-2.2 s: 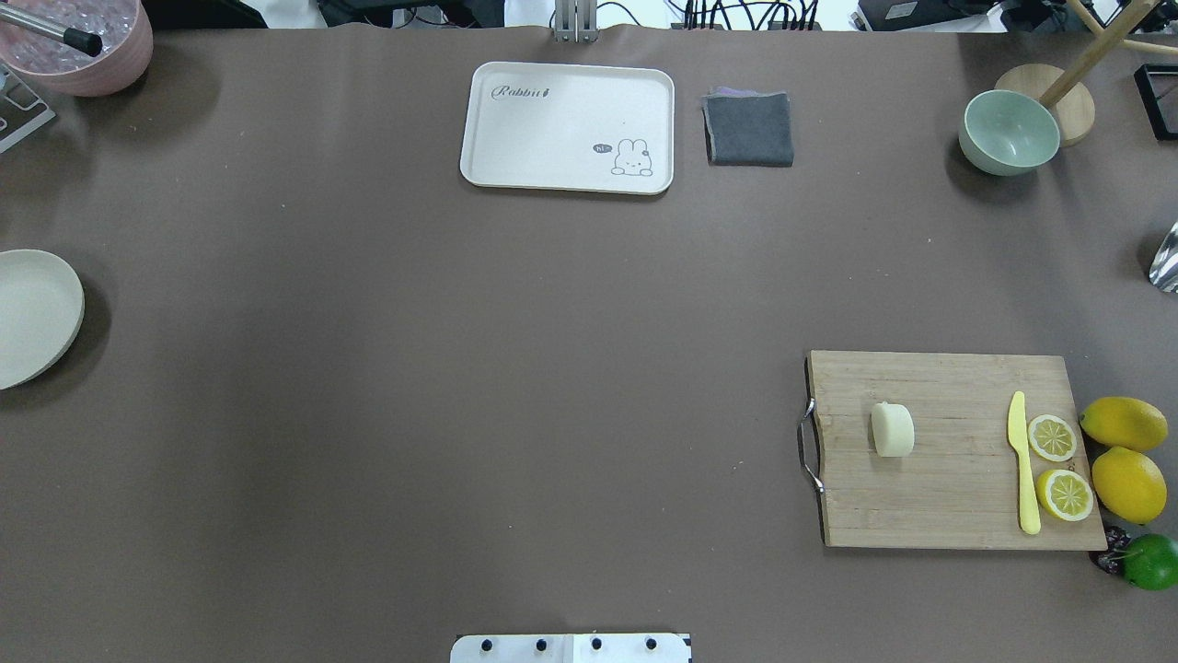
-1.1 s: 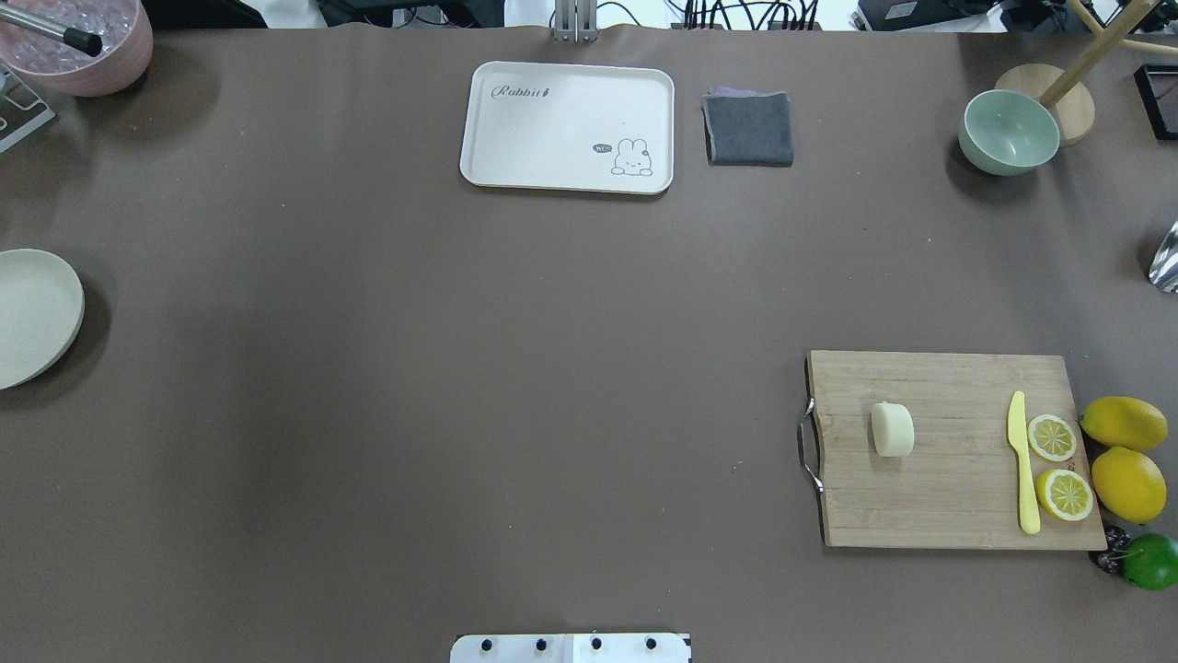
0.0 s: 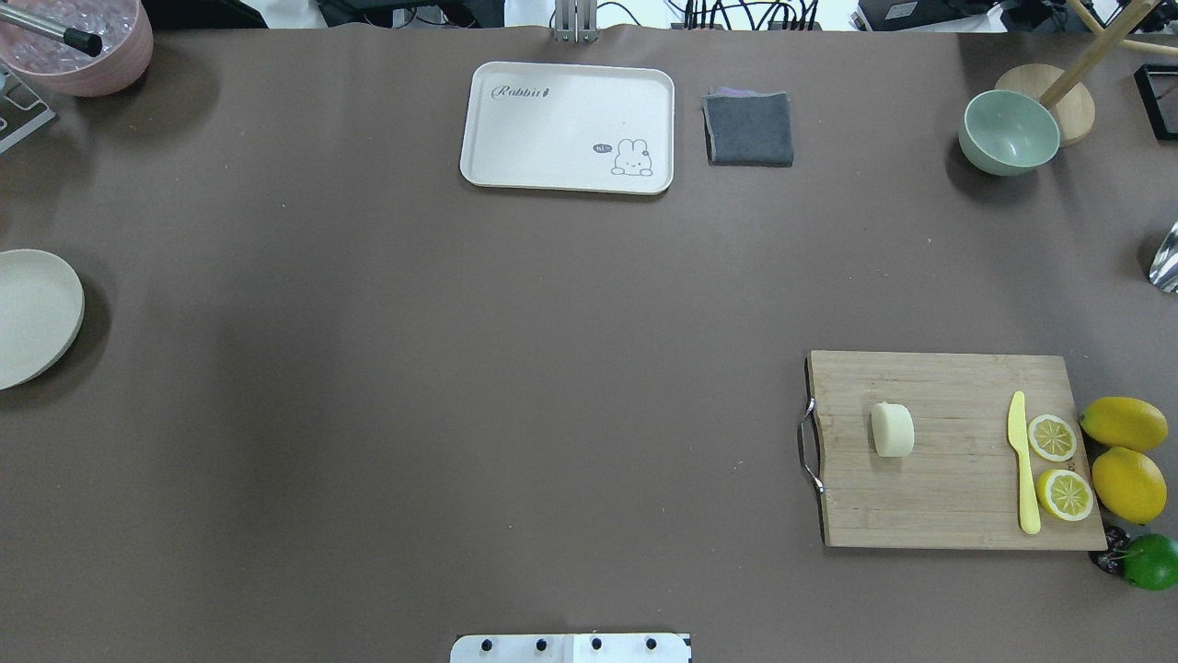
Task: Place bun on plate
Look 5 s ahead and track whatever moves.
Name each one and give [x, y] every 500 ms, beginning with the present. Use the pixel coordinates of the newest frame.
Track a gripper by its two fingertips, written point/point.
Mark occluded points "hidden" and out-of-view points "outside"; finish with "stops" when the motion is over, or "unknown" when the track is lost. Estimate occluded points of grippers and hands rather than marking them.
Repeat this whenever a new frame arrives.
round cream plate: [6, 320] [6, 320] [6, 320] [6, 320] [6, 320] [6, 320] [6, 320] [6, 320] [6, 320] [29, 302] [88, 256]

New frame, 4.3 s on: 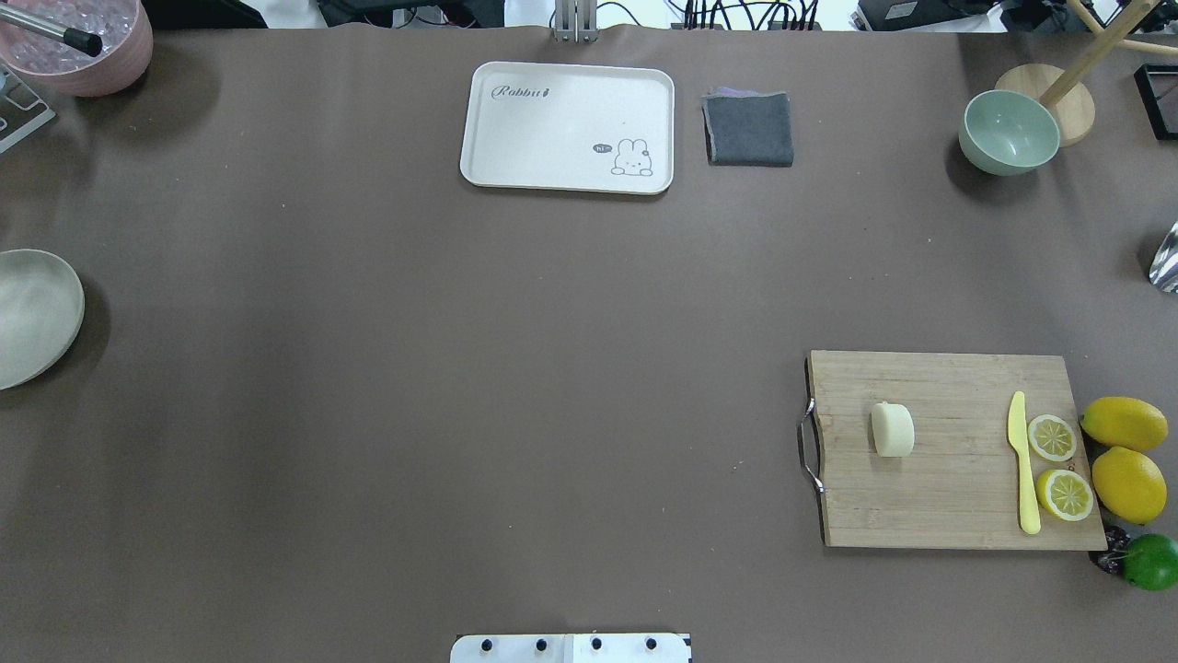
round cream plate: [6, 320] [64, 275] [122, 229] [181, 183] [328, 227] [480, 277] [580, 338] stops
robot's left gripper: outside outside [1, 277]/[5, 278] [106, 181]/[109, 181] [274, 168]/[277, 168] [445, 269]/[448, 268] [502, 341]/[507, 340] [464, 308]/[508, 300] [358, 243]/[413, 230] [268, 199]/[321, 198] [164, 159]/[214, 164]
robot's right gripper: outside outside outside outside outside outside outside outside [1123, 164]/outside [1053, 213]/[1113, 199] [988, 271]/[1047, 258]

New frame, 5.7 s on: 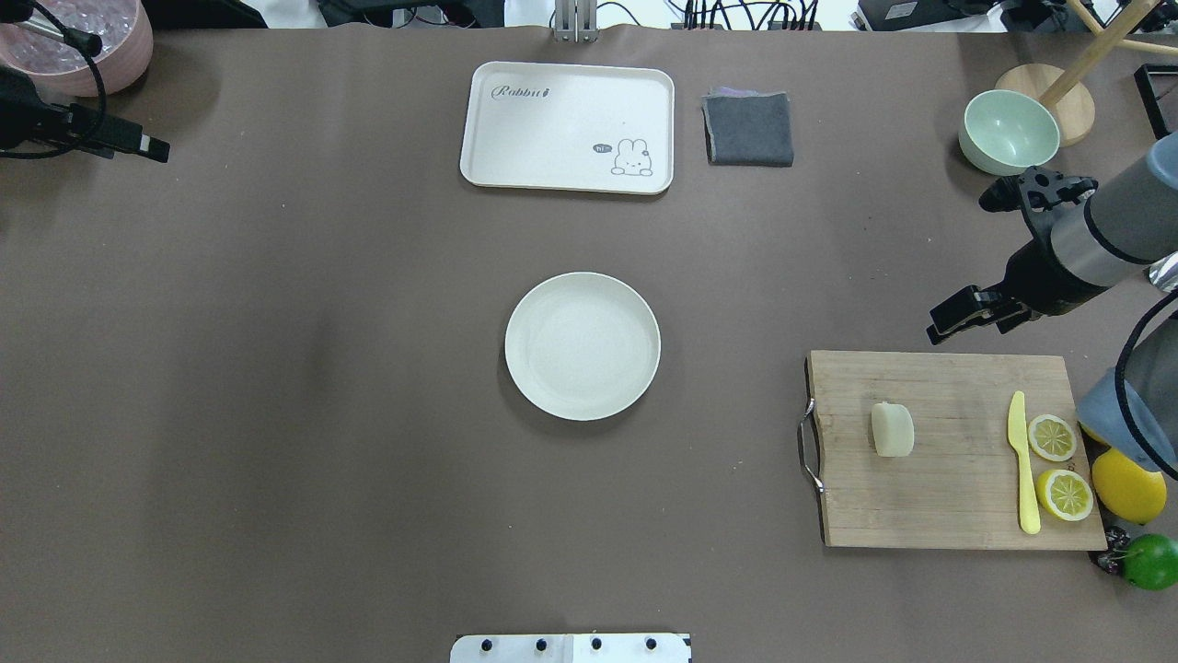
white steamed bun: [893, 429] [893, 429] [893, 429] [893, 429] [880, 403] [820, 369] [723, 330] [641, 306] [594, 330] [600, 345] [633, 335]
robot's left gripper: [114, 150]/[165, 155] [112, 149]/[164, 154] [109, 145]/[161, 150] [98, 148]/[150, 152] [81, 150]/[133, 154] [79, 151]/[131, 154] [87, 153]/[139, 154] [94, 153]/[145, 153] [96, 153]/[147, 153] [95, 147]/[145, 148] [89, 122]/[141, 122]
robot's right gripper: [932, 338]/[995, 328] [885, 378]/[950, 370] [864, 414]/[931, 407] [861, 432]/[918, 425] [879, 416]/[891, 414] [794, 349]/[804, 348] [670, 300]/[677, 299] [609, 306]/[616, 305] [571, 336]/[595, 329] [550, 343]/[611, 325] [584, 309]/[647, 295]

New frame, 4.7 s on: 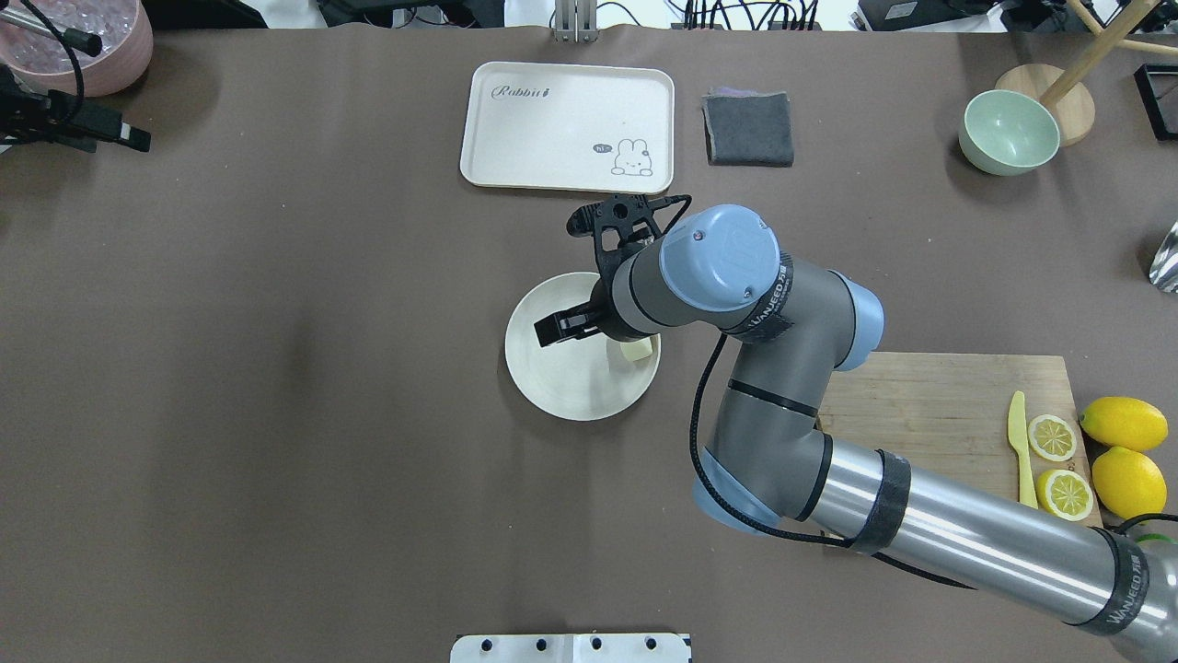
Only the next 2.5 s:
robot's left gripper: [95, 142]/[146, 143] [68, 100]/[121, 97] outside/[11, 24] outside outside outside
robot's right gripper: [554, 336]/[617, 317] [619, 274]/[682, 263] [750, 168]/[814, 164] [984, 115]/[1046, 107] [1176, 122]/outside outside

